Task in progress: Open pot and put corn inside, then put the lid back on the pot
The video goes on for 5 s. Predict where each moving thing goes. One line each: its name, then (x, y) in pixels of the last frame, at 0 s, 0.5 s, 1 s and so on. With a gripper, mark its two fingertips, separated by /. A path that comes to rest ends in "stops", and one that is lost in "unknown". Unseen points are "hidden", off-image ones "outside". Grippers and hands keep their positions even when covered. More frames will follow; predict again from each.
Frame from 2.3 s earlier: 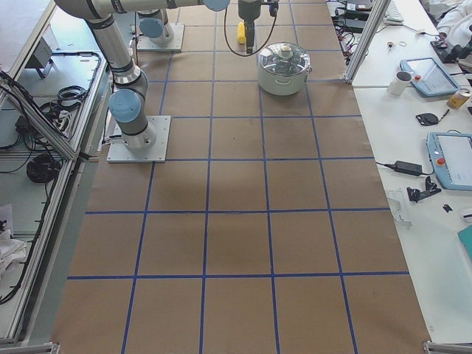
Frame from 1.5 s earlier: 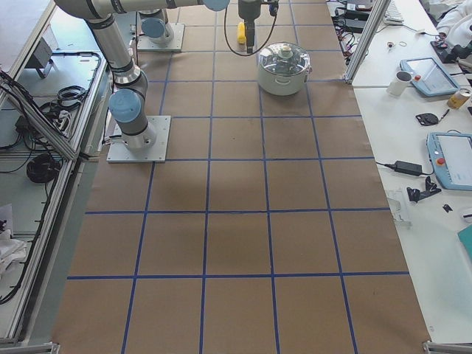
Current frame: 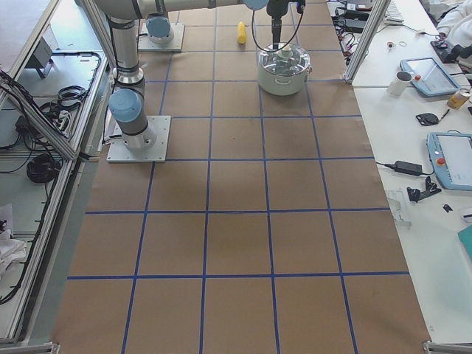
glass pot lid: (284, 58) (284, 58) (284, 58) (284, 58) (284, 58) (284, 58) (284, 58) (284, 58) (284, 58) (283, 53) (281, 48)
yellow corn cob: (241, 32) (241, 32) (241, 32) (241, 32) (241, 32) (241, 32) (242, 33) (243, 33) (244, 33) (245, 28) (246, 22)
robot's left gripper: (241, 3)/(256, 6) (241, 16)/(256, 19) (243, 28)/(258, 30) (241, 31)/(256, 32) (239, 31)/(253, 32) (238, 35)/(252, 36) (235, 37)/(250, 38) (236, 38)/(249, 39) (239, 39)/(246, 40) (241, 37)/(246, 37) (238, 30)/(244, 31)
robot's right gripper: (274, 38)/(274, 50) (281, 39)/(280, 51) (284, 45)/(282, 57) (284, 48)/(283, 60) (284, 51)/(284, 60) (286, 52)/(285, 59) (286, 50)/(285, 59) (289, 50)/(288, 59) (290, 51)/(290, 59) (290, 52)/(289, 59) (290, 47)/(290, 54)

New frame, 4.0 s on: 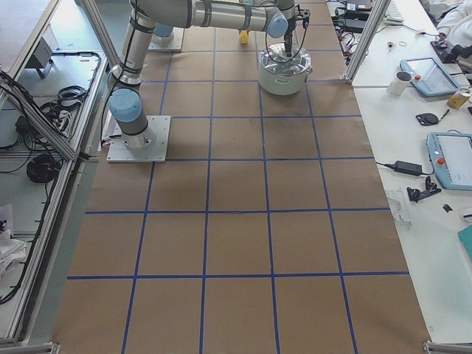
glass pot lid: (284, 58) (283, 53) (281, 48) (278, 44) (253, 47) (247, 53) stops
yellow corn cob: (244, 33) (245, 28) (246, 23) (248, 17) (257, 14) (278, 18) (285, 28) (289, 39) (288, 47) (288, 54) (286, 58)
robot's left gripper: (239, 39)/(246, 40) (241, 37)/(246, 37) (238, 30)/(244, 31) (243, 26)/(248, 26) (252, 29)/(258, 29) (271, 24)/(278, 23) (284, 30)/(291, 29) (286, 44)/(293, 42) (286, 54)/(292, 52) (285, 59)/(291, 58) (284, 60)/(291, 59)
robot's right gripper: (290, 51)/(290, 59) (290, 52)/(289, 59) (290, 47)/(290, 54) (285, 34)/(285, 41) (256, 37)/(256, 44) (253, 42)/(254, 50) stops

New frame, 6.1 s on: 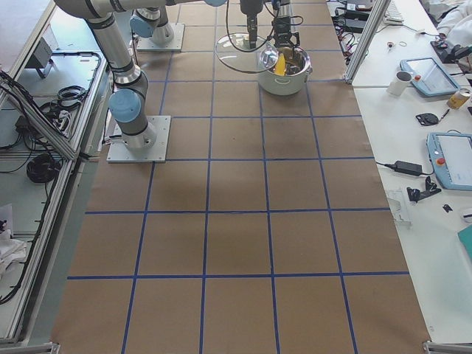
glass pot lid: (247, 52) (259, 51) (271, 49) (278, 50) (280, 53) (282, 56) (283, 57) (283, 57) (284, 58) stops
robot's left gripper: (274, 61)/(292, 59) (276, 53)/(294, 50) (275, 28)/(291, 27) outside outside outside outside stops
robot's right gripper: (253, 42)/(254, 49) (257, 41)/(258, 48) (274, 39)/(274, 47) (284, 39)/(284, 46) (284, 44)/(284, 50) (287, 48)/(287, 54) (288, 50)/(287, 56) (287, 51)/(287, 57) (287, 51)/(287, 58) (291, 49)/(291, 55) (292, 50)/(292, 56)

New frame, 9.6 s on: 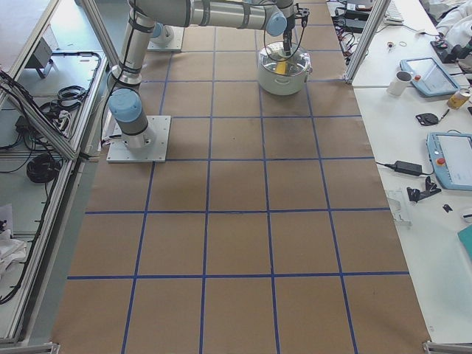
robot's right gripper: (290, 51)/(289, 58) (290, 52)/(289, 58) (290, 52)/(290, 58) (290, 52)/(289, 59) (289, 54)/(289, 60) (289, 42)/(288, 54) (270, 31)/(269, 43) (243, 35)/(241, 47) (242, 34)/(241, 47) (247, 34)/(246, 48) (247, 35)/(246, 50)

